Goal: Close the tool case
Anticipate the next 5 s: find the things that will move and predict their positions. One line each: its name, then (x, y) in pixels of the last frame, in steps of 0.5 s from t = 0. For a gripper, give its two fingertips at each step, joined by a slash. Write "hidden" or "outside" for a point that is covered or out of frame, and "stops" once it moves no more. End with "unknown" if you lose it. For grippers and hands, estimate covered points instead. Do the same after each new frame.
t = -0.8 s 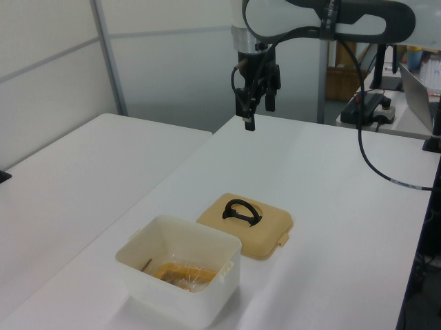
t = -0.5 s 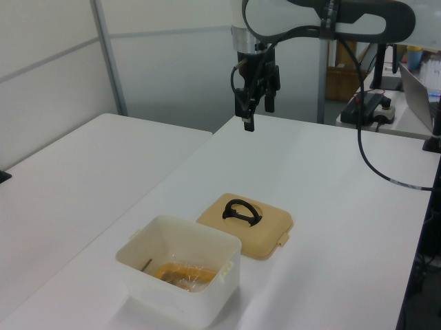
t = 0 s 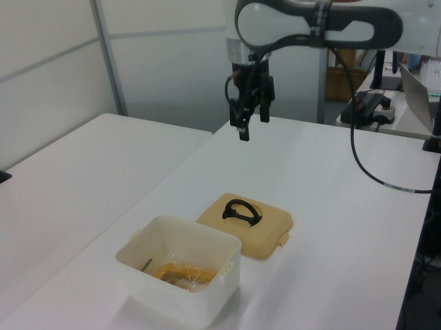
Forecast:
tan case lid with black handle: (244, 225) (244, 225) (244, 225) (244, 225) (244, 225) (244, 225) (239, 222) (239, 200) (237, 180) (226, 183) (211, 201)
gripper: (266, 122)/(246, 139) (250, 150)/(231, 167) (252, 167)/(234, 185) (256, 184)/(240, 202) (256, 194)/(241, 214) (249, 205)/(241, 215) (240, 208)/(238, 210) (238, 181)/(236, 183) (239, 153)/(237, 155) (228, 162)/(225, 164) (214, 178)/(211, 180)

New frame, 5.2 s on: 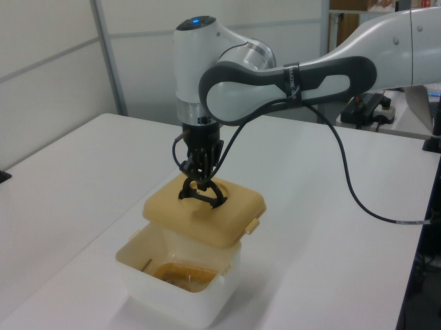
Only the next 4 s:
tan case lid with black handle: (205, 210) (196, 226) (189, 235) (182, 242) (181, 247) stops
gripper: (205, 186)/(203, 189) (197, 201)/(194, 204) (189, 209)/(186, 212) (181, 216)/(179, 219) (184, 216)/(174, 227) (189, 204)/(167, 228) (201, 187)/(179, 212) (237, 149)/(217, 172) (272, 116)/(253, 135)

